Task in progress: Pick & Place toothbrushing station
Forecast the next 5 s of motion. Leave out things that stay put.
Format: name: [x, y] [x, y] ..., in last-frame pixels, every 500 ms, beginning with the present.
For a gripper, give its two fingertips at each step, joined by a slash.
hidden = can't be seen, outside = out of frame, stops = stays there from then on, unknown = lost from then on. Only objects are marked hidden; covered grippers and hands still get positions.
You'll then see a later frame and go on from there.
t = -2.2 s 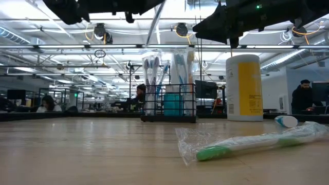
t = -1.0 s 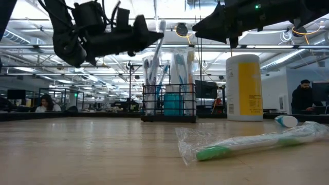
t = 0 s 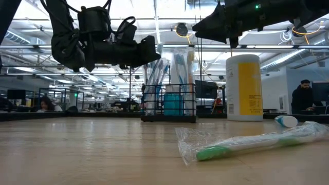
small blue mouthwash bottle: [285, 121] [285, 121] [285, 121] [285, 121] [285, 121] [285, 121] [285, 121] [285, 121] [288, 121] [293, 122] [299, 122]
robot's left gripper: [160, 56]/[161, 56] [157, 64]/[158, 64] [158, 72]/[158, 72] [158, 73]/[158, 73] [155, 73]/[159, 73] [144, 51]/[151, 51] [140, 37]/[146, 36] [139, 43]/[145, 43] [139, 45]/[146, 44] [140, 47]/[146, 46] [145, 49]/[151, 47]
robot's right gripper: [193, 29]/[196, 35] [193, 29]/[196, 35] [193, 29]/[196, 35] [193, 29]/[196, 35] [193, 29]/[196, 35] [193, 29]/[196, 35] [194, 35]/[196, 40] [212, 42]/[210, 46] [271, 88]/[264, 90] [289, 110]/[278, 108] [293, 122]/[278, 118]

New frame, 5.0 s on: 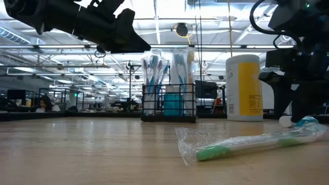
small blue mouthwash bottle: [299, 122] [298, 121] [299, 122] [303, 121] [308, 122] [308, 121] [232, 104] [193, 116] [177, 120] stops
robot's left gripper: [145, 49]/[151, 47] [145, 50]/[151, 48] [145, 50]/[150, 48] [145, 51]/[151, 49] [147, 50]/[152, 48] [147, 50]/[153, 48] [157, 40]/[160, 32] [159, 43]/[162, 34] [154, 83]/[159, 78] [171, 108]/[184, 106] [168, 122]/[181, 124]
robot's right gripper: [293, 122]/[278, 118] [304, 127]/[280, 120] [299, 126]/[278, 121] [311, 131]/[291, 125] [325, 141]/[306, 134] [301, 134]/[290, 131] [228, 99]/[223, 97] [196, 66]/[195, 65] [179, 63]/[181, 62] stops

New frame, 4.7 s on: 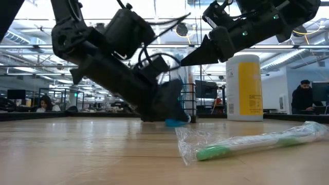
small blue mouthwash bottle: [178, 121] [180, 120] [173, 94] [159, 51] [145, 10] [153, 4] [160, 6] [170, 9] [168, 7] [165, 7] [163, 8]
robot's left gripper: [172, 118]/[186, 119] [172, 125]/[182, 126] [172, 122]/[180, 122] [163, 72]/[170, 70] [141, 13]/[149, 10] [147, 7]/[156, 3] [155, 11]/[163, 5] [166, 12]/[174, 7] [161, 10]/[170, 7] [161, 12]/[170, 9] [161, 13]/[171, 10]
robot's right gripper: [179, 64]/[181, 64] [179, 64]/[181, 64] [179, 63]/[181, 64] outside/[194, 8] outside/[192, 3] outside/[174, 14] outside/[162, 12] outside/[163, 16] outside/[163, 15] [161, 2]/[163, 12] [161, 3]/[162, 12]

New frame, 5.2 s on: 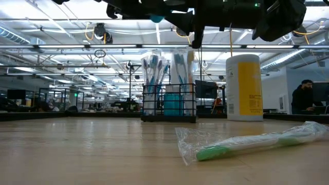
small blue mouthwash bottle: [163, 9] [173, 24] [184, 47] [194, 64] [187, 70] [182, 78] [178, 87] [174, 93] [173, 93] [172, 94] [169, 96]
robot's left gripper: [157, 15]/[170, 12] [152, 12]/[167, 7] [166, 20]/[170, 5] [170, 41]/[172, 32] [171, 43]/[173, 35] [148, 64]/[142, 60] [155, 63]/[154, 59] [167, 62]/[168, 58] [168, 77]/[168, 74] stops
robot's right gripper: [160, 6]/[162, 14] [164, 18]/[167, 24] [180, 57]/[181, 59] [189, 69]/[188, 70] [178, 66]/[177, 69] [177, 100]/[176, 101] [176, 105]/[174, 106] [167, 98]/[166, 98] stops

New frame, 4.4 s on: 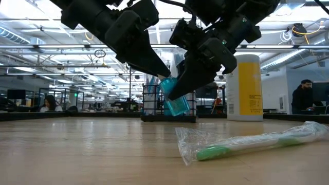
small blue mouthwash bottle: [173, 93] [170, 96] [167, 98] [164, 101] [167, 84] [169, 57] [161, 67] [166, 77] [166, 86] [166, 95] [165, 104]
robot's left gripper: [168, 77]/[168, 74] [168, 76]/[168, 75] [166, 78]/[166, 77] [160, 84]/[160, 84] [163, 79]/[163, 79] [168, 46]/[171, 46] [160, 58]/[164, 58] [164, 66]/[168, 65] [165, 86]/[169, 85] stops
robot's right gripper: [167, 97]/[165, 97] [167, 97]/[165, 97] [164, 94]/[163, 94] [174, 82]/[173, 85] [227, 98]/[225, 101] [243, 102]/[242, 106] [237, 98]/[236, 102] [235, 97]/[234, 101] [229, 93]/[228, 98] stops

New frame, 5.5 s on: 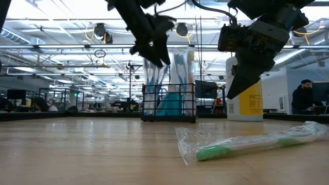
wrapped green toothbrush: [254, 142] [254, 142] [254, 142] [254, 142] [254, 142] [246, 141] [199, 108] hidden hidden hidden [152, 2]
robot's left gripper: [163, 67]/[170, 65] [148, 43]/[152, 37] [180, 41]/[186, 30] [247, 93]/[266, 82] [246, 101]/[267, 91] [220, 152]/[237, 162] [187, 108]/[188, 109] outside outside outside outside
robot's right gripper: [229, 93]/[228, 98] [229, 94]/[227, 97] [229, 93]/[227, 97] [225, 90]/[223, 94] [216, 84]/[214, 88] [243, 95]/[236, 99] [230, 72]/[223, 74] [208, 21]/[203, 27] outside outside outside

